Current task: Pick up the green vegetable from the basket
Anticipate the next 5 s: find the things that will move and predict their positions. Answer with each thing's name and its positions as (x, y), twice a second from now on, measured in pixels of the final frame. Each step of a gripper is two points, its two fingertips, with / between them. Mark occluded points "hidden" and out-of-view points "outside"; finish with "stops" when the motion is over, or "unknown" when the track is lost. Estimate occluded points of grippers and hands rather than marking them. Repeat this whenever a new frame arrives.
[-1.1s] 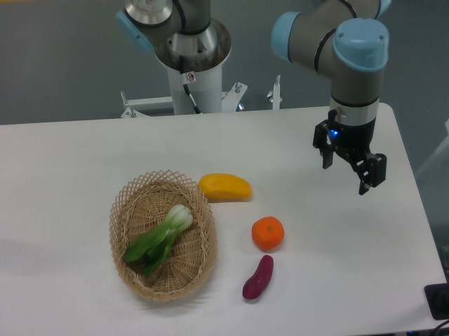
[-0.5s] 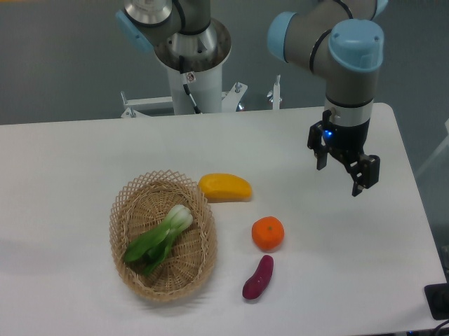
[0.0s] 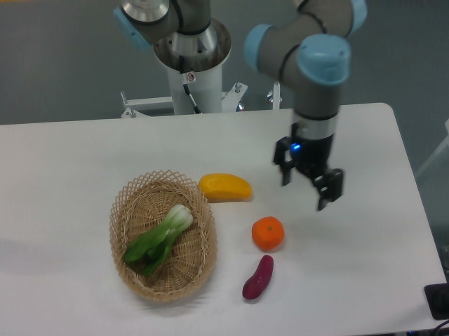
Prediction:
green bok choy: (158, 239) (158, 239) (158, 239) (158, 239) (158, 239) (158, 239) (157, 239) (157, 240) (164, 244) (209, 242) (272, 220)
gripper: (322, 207)/(289, 184) (238, 233)/(206, 210) (195, 240)/(164, 217) (192, 232)/(163, 210) (184, 231)/(156, 209) (180, 235)/(153, 213) (178, 238)/(159, 222) (174, 236)/(161, 225) (176, 242)/(162, 231) (220, 247)/(203, 237) (292, 216)/(277, 206)

